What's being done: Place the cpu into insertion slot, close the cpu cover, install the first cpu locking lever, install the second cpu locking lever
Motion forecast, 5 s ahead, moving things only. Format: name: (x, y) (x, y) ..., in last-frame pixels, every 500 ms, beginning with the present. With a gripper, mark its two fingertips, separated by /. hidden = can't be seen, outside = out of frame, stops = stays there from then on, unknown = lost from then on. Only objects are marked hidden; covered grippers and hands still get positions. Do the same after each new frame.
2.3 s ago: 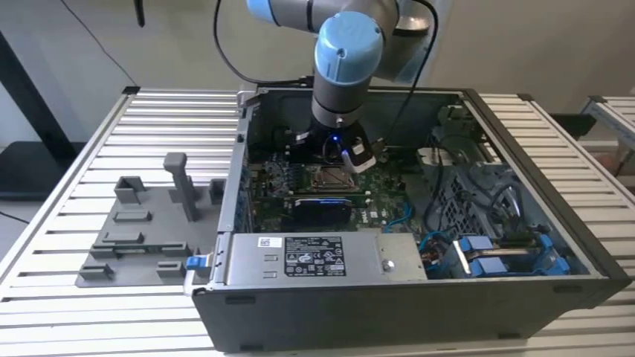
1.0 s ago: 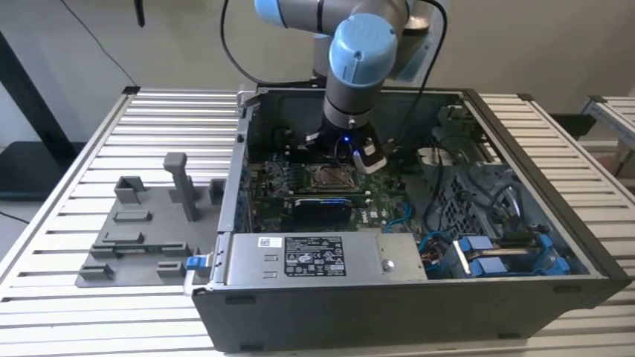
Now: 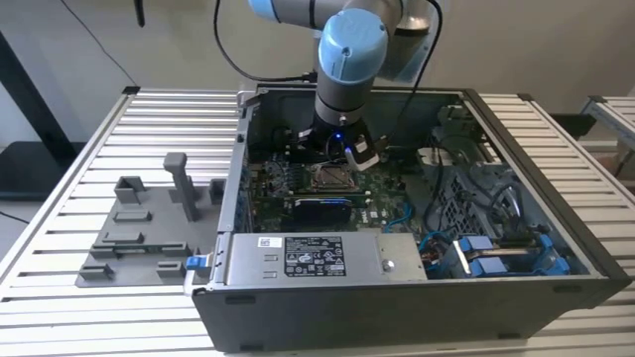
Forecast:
gripper: (330, 160)/(329, 160) (321, 157)/(321, 157) (312, 157)/(311, 157) (310, 159)/(310, 159) (310, 160)/(310, 160) (311, 161)/(310, 161) (312, 161)/(312, 161) (314, 161)/(314, 161) (316, 162)/(316, 162) (319, 162)/(318, 162) (321, 163)/(321, 163)

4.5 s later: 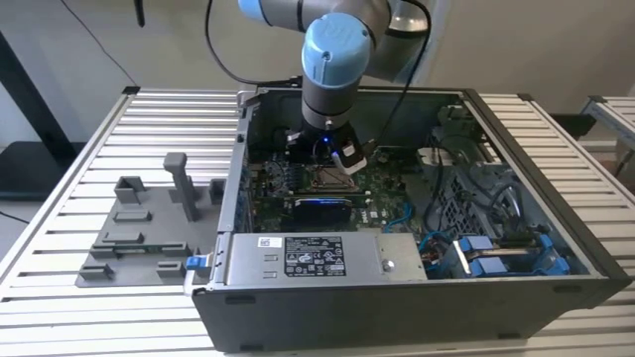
gripper: (319, 162)/(318, 162) (321, 163)/(321, 163) (324, 163)/(324, 163) (326, 164)/(326, 164) (329, 164)/(328, 164) (331, 164)/(330, 164) (332, 165)/(332, 165) (333, 163)/(332, 163) (333, 160)/(332, 160) (332, 152)/(332, 152) (325, 148)/(325, 148)

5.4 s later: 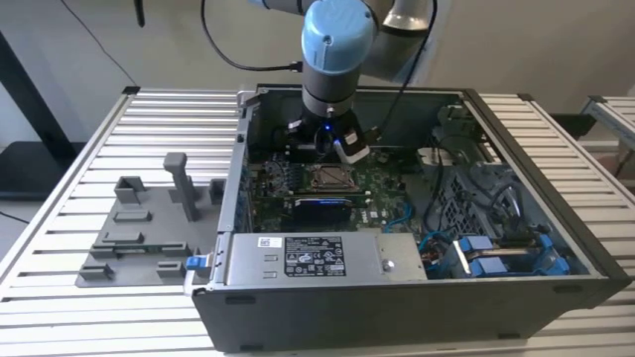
gripper: (319, 150)/(319, 150) (317, 154)/(317, 154) (314, 158)/(314, 158) (313, 162)/(312, 162) (318, 165)/(318, 165) (324, 165)/(324, 165) (327, 165)/(327, 165) (329, 164)/(328, 164) (329, 160)/(328, 160) (324, 155)/(324, 155) (313, 155)/(313, 155)

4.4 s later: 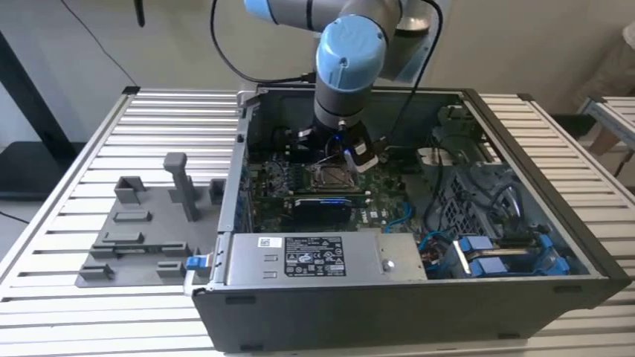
gripper: (327, 156)/(326, 156) (315, 155)/(315, 155) (307, 156)/(307, 156) (307, 159)/(307, 159) (308, 160)/(308, 160) (308, 161)/(308, 161) (309, 162)/(308, 162) (311, 163)/(311, 163) (314, 164)/(314, 164) stops

